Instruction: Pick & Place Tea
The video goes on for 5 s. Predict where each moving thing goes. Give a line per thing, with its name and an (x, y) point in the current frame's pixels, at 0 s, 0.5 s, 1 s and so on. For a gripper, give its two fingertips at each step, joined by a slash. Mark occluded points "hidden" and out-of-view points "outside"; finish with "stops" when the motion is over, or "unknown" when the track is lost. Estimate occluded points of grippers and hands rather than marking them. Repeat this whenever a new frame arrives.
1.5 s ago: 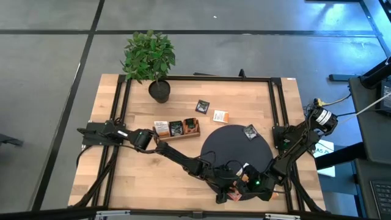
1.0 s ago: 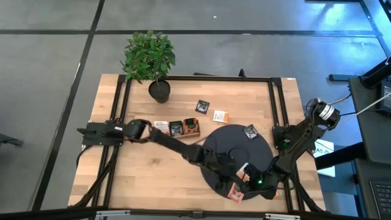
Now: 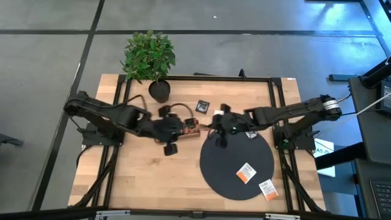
orange tea packet: (206, 128) (201, 128) (196, 127) (191, 127) stops
robot's left gripper: (184, 128)/(185, 133) (170, 124)/(171, 129) (169, 124)/(171, 129) (169, 123)/(171, 128) (172, 122)/(174, 127) (191, 133)/(193, 138) (221, 152)/(222, 157) (227, 164)/(227, 169) (234, 165)/(234, 169) (241, 169)/(242, 173) (238, 168)/(239, 172)
robot's right gripper: (208, 127)/(208, 126) (197, 127)/(197, 127) (196, 130)/(196, 130) (194, 131)/(194, 130) (198, 127)/(199, 121) (220, 141)/(222, 136) (227, 149)/(230, 145) (230, 156)/(233, 153) (245, 164)/(249, 161) (252, 171)/(257, 169) (249, 170)/(255, 169)

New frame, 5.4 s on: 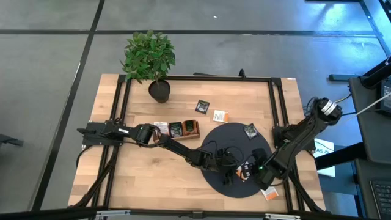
white and orange tea packet: (245, 172) (244, 173) (242, 174) (240, 175) (240, 174) (239, 174) (234, 159) (217, 146) (210, 141) (207, 137) (196, 132)
white and orange tea packet: (268, 190) (268, 190) (268, 190) (267, 191) (266, 195) (264, 198) stops
shiny dark tea packet: (250, 131) (250, 131) (250, 131) (252, 131) (254, 133) (257, 135) (257, 135) (257, 135) hidden (257, 135) (257, 135)
robot's left gripper: (236, 167)/(237, 171) (235, 168)/(236, 172) (235, 168)/(236, 172) (234, 168)/(235, 172) (234, 168)/(235, 173) (235, 163)/(236, 167) (221, 130)/(221, 135) (202, 133)/(202, 138) (204, 133)/(205, 139) (204, 131)/(205, 137) (206, 133)/(206, 133)
robot's right gripper: (248, 170)/(254, 169) (247, 170)/(253, 170) (239, 172)/(244, 172) (241, 176)/(246, 175) (237, 180)/(242, 179) (243, 177)/(243, 177) (246, 161)/(246, 161) (222, 143)/(222, 143) (215, 139)/(215, 139) (212, 137)/(212, 137) (210, 136)/(210, 135)

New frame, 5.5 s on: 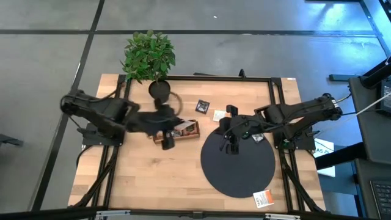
white and orange tea packet: (184, 125) (169, 130) (165, 130) (163, 129) stops
robot's left gripper: (184, 121)/(184, 121) (169, 124)/(169, 124) (165, 124)/(165, 124) (162, 123)/(162, 123) (161, 123)/(161, 123) (161, 123)/(161, 123) (161, 119)/(162, 122) (167, 120)/(168, 123) (169, 124)/(169, 127) (167, 126)/(168, 128) (166, 125)/(166, 125)

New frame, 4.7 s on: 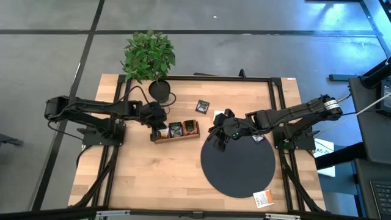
white and orange tea packet: (263, 199) (263, 199) (263, 199) (263, 199) (263, 199) (263, 199) (262, 198) (261, 198) (260, 199) (257, 192) (240, 166)
robot's left gripper: (166, 128)/(167, 129) (166, 126)/(166, 126) (174, 118)/(174, 118) (185, 124)/(185, 124) (197, 140)/(197, 140) (195, 151)/(195, 151) (194, 155)/(194, 156) (195, 158)/(195, 158) (195, 157)/(195, 158) (196, 157)/(196, 157) (199, 147)/(199, 147)
robot's right gripper: (208, 131)/(209, 129) (208, 131)/(209, 129) (211, 131)/(212, 130) (239, 149)/(240, 148) (244, 166)/(248, 161) (265, 198)/(264, 187) (264, 205)/(263, 197) (260, 202)/(259, 197) (258, 201)/(258, 200) (261, 198)/(261, 197) (234, 169)/(234, 168)

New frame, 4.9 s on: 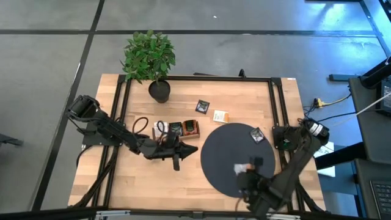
white and orange tea packet: (244, 169) (225, 152) (211, 139) (207, 136) (206, 136) (205, 137) (199, 143) (186, 139) (171, 133) (162, 130) (162, 130)
robot's left gripper: (198, 149)/(198, 149) (200, 139)/(201, 141) (200, 133)/(202, 137) (200, 135)/(202, 138) (201, 131)/(202, 133) (202, 133)/(202, 133) (202, 139)/(202, 139) (182, 128)/(182, 129) (168, 129)/(168, 129) stops
robot's right gripper: (242, 173)/(242, 172) (219, 155)/(219, 154) (208, 145)/(208, 144) (208, 141)/(208, 140) (205, 141)/(205, 141) (206, 145)/(206, 142) (204, 147)/(205, 141) (214, 142)/(215, 136) (208, 134)/(210, 129) stops

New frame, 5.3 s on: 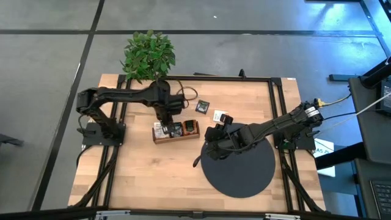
white and orange tea packet: (221, 116) (221, 116) (221, 116) (221, 116) (221, 116) (220, 116) (219, 113) (213, 109) (204, 112) (200, 123) (200, 125)
robot's left gripper: (168, 123)/(168, 125) (175, 114)/(176, 116) (176, 115)/(177, 117) (175, 110)/(176, 112) (175, 110)/(176, 112) (175, 110)/(176, 111) (175, 108)/(175, 109) (175, 107)/(176, 109) (188, 114)/(190, 117) (194, 122)/(197, 125) (195, 123)/(197, 125)
robot's right gripper: (208, 134)/(210, 129) (219, 126)/(222, 122) (221, 113)/(225, 111) (218, 103)/(220, 99) (216, 110)/(216, 106) (216, 115)/(216, 111) (215, 111)/(215, 110) (215, 97)/(215, 97) (200, 110)/(200, 110) (197, 121)/(197, 121) (197, 120)/(197, 120)

